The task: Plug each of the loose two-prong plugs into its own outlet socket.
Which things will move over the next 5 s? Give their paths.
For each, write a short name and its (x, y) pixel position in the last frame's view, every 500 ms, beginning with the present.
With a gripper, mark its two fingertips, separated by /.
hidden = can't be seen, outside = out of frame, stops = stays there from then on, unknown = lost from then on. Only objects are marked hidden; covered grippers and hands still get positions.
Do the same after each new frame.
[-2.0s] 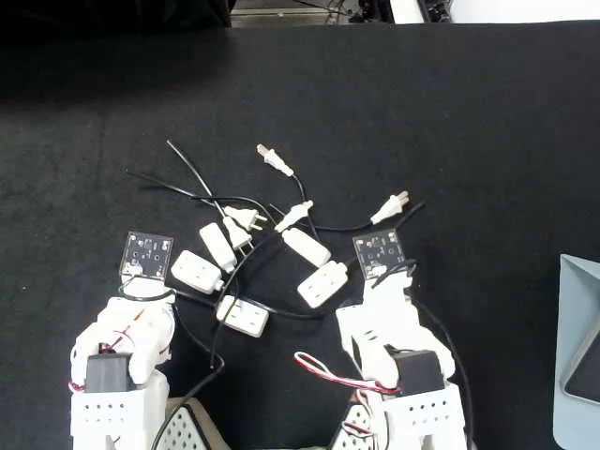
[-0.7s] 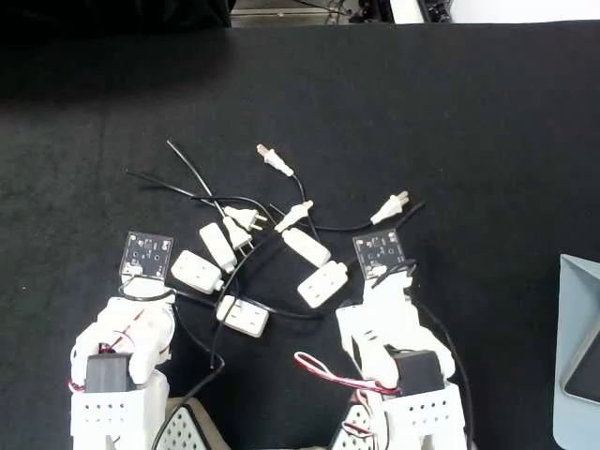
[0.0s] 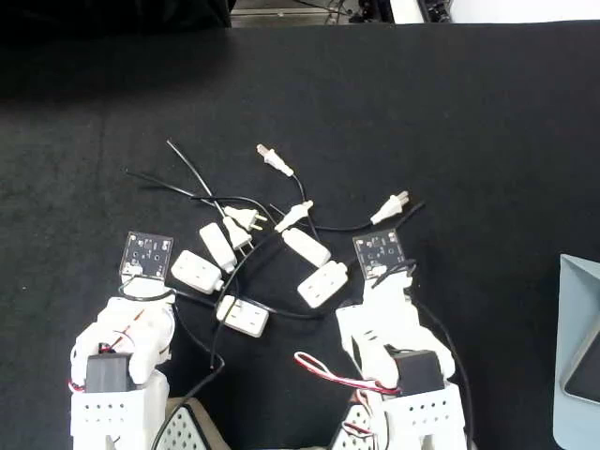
left gripper: (159, 305)/(148, 303) (165, 305)/(153, 303) (163, 296)/(144, 294) (154, 288)/(127, 289) (144, 279)/(109, 285) stops
right gripper: (367, 298)/(377, 296) (367, 298)/(377, 296) (380, 288)/(394, 286) (359, 262)/(377, 253) (330, 231)/(351, 213) (310, 223)/(330, 202) (292, 220)/(311, 198) (296, 212)/(314, 188) (332, 194)/(350, 171) (367, 209)/(377, 182) (381, 219)/(388, 196)

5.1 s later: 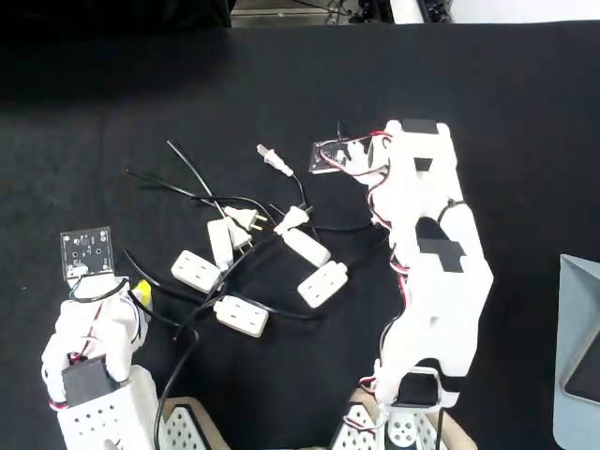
slim white plug with black cord: (284, 170) (284, 168) (287, 152) (290, 137) stops
white plug with black cord: (380, 215) (381, 211) (382, 179) (384, 147) (345, 193) (334, 203) (336, 221) (344, 235) (352, 227) (375, 235) (374, 234)
right gripper: (382, 220)/(389, 198) (384, 213)/(389, 202) (384, 184)/(392, 175) (384, 156)/(394, 148) (343, 199)/(354, 192) (333, 207)/(346, 199) (334, 217)/(353, 206) (334, 230)/(359, 216) (351, 235)/(376, 219) (374, 245)/(397, 230) (375, 249)/(395, 233)

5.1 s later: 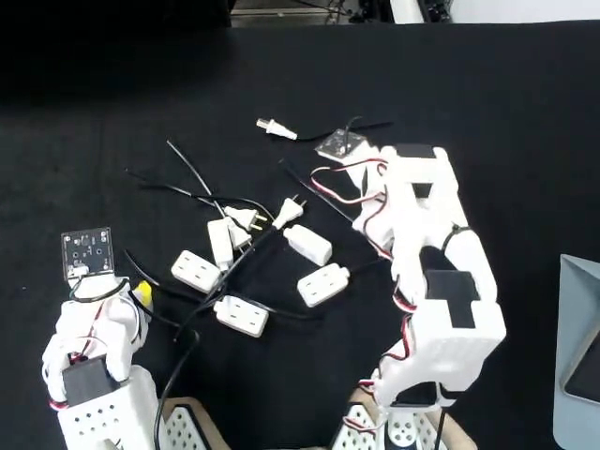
white plug with black cord: (374, 234) (380, 238) (384, 237) (305, 206) (236, 243) (235, 273) (260, 276) (306, 258) (314, 263) (320, 268) (325, 272)
left gripper: (143, 280)/(107, 286) (143, 280)/(107, 286) (142, 274)/(106, 280) (155, 206)/(111, 216) (197, 208)/(165, 201) (235, 247)/(209, 216) (249, 258)/(224, 224) (213, 239)/(180, 234) (203, 245)/(169, 244) (203, 249)/(171, 247) (204, 250)/(172, 247)
right gripper: (375, 249)/(395, 233) (383, 249)/(393, 240) (386, 247)/(397, 239) (307, 217)/(317, 208) (237, 254)/(247, 245) (230, 282)/(241, 273) (253, 284)/(264, 275) (296, 266)/(307, 260) (304, 269)/(315, 263) (309, 274)/(321, 269) (314, 278)/(326, 273)

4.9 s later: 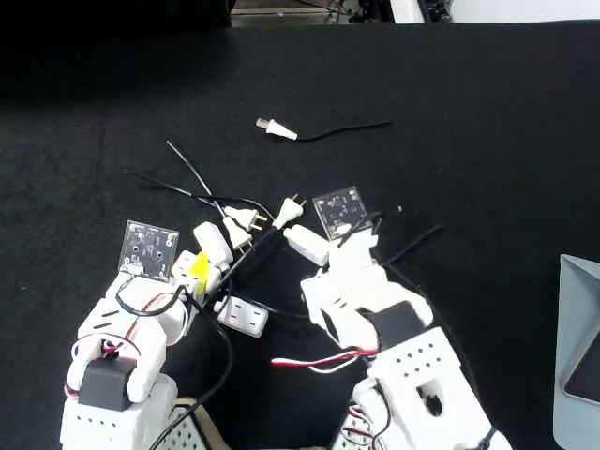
white plug with black cord: (325, 271) (325, 278) (321, 284) (325, 278) (330, 271) (324, 275) (315, 282) (311, 287) (321, 284) (332, 281) (339, 281)
white outlet socket with black cord: (329, 286) (334, 289) (336, 291) (341, 291) (346, 291) (347, 292) (347, 292) (347, 292) (347, 292) (347, 292) (353, 298)
left gripper: (204, 250)/(172, 247) (204, 250)/(172, 247) (205, 252)/(172, 248) (209, 244)/(177, 237) (212, 236)/(181, 226) (225, 236)/(195, 225) (241, 237)/(210, 227) (251, 237)/(221, 227) (239, 232)/(210, 224) (227, 226)/(198, 221) (225, 225)/(196, 220)
right gripper: (315, 277)/(326, 272) (312, 284)/(324, 279) (310, 292)/(322, 287) (316, 286)/(328, 282) (321, 281)/(333, 277) (315, 285)/(327, 281) (305, 291)/(317, 287) (299, 295)/(311, 291) (311, 292)/(322, 287) (322, 288)/(334, 284) (329, 289)/(341, 285)

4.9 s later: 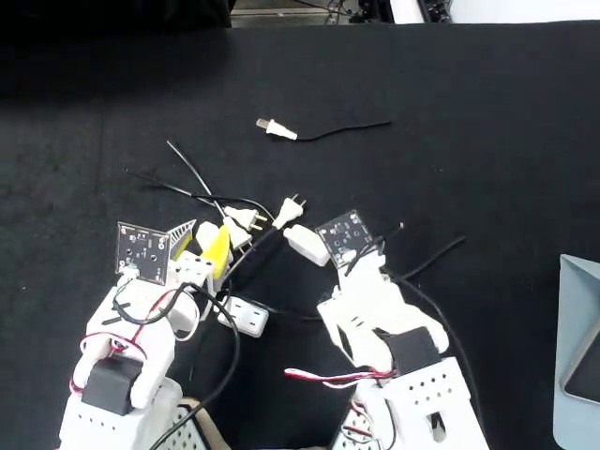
white plug with black cord: (339, 283) (337, 271) (348, 284) (348, 284) (352, 276) (349, 253) (323, 257) (282, 295) (286, 299) (295, 281) (305, 263)
white outlet socket with black cord: (352, 297) (356, 301) (363, 303) (366, 304) (372, 305) stops
left gripper: (225, 225)/(196, 220) (225, 223)/(195, 219) (225, 223)/(195, 219) (225, 223)/(195, 220) (225, 224)/(196, 220) (225, 224)/(196, 220) (236, 233)/(207, 227) (260, 254)/(230, 241) (256, 269)/(227, 253) (209, 275)/(183, 259) (178, 297)/(171, 264)
right gripper: (329, 291)/(341, 287) (327, 282)/(339, 278) (337, 293)/(350, 290) (339, 294)/(351, 290) (343, 287)/(356, 283) (339, 263)/(351, 258) (307, 261)/(319, 254) (260, 297)/(269, 288) (263, 306)/(272, 298) (265, 286)/(277, 277) (276, 267)/(287, 259)

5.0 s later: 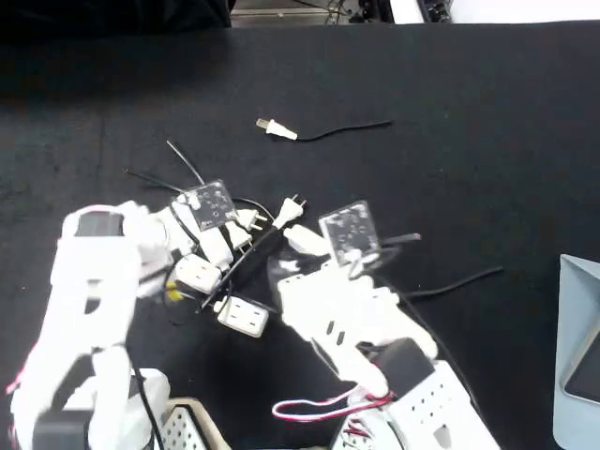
white plug with black cord: (305, 263) (333, 252) (333, 252) (333, 252) (345, 248) (362, 244) (367, 243) (367, 243) (367, 243) (360, 245) (357, 246)
white plug with black cord: (282, 219) (282, 219) (283, 218) (287, 211) (289, 207) (289, 207) (289, 207) (285, 205) (278, 207) stops
white plug with black cord: (231, 225) (231, 225) (232, 224) (238, 219) stops
white outlet socket with black cord: (216, 248) (216, 248) (217, 244) (222, 230) (225, 222) (225, 222) (225, 222) (224, 219) stops
white outlet socket with black cord: (201, 274) (201, 273) (206, 270) (222, 260) (231, 254) (231, 254) (231, 254) (231, 253) (228, 249) stops
white outlet socket with black cord: (239, 315) (239, 315) (239, 315) (239, 314) (239, 314) (239, 314) (239, 314) (226, 302) (181, 270) (181, 270) hidden
white outlet socket with black cord: (306, 243) (306, 243) (306, 242) (311, 237) (313, 234) (313, 234) (313, 234) (315, 233) (318, 230) stops
left gripper: (178, 297)/(171, 264) (193, 295)/(192, 262) (202, 291)/(201, 261) (212, 283)/(206, 256) (217, 287)/(209, 257) (237, 321)/(229, 280) (250, 347)/(243, 302) (247, 321)/(236, 290) (208, 276)/(197, 258) (203, 282)/(195, 264) (218, 307)/(211, 286)
right gripper: (276, 267)/(287, 259) (299, 246)/(312, 239) (299, 246)/(312, 239) (299, 246)/(312, 239) (311, 241)/(325, 235) (331, 232)/(345, 228) (336, 230)/(350, 226) (336, 230)/(350, 226) (336, 230)/(350, 226) (329, 233)/(343, 230) (326, 235)/(340, 232)

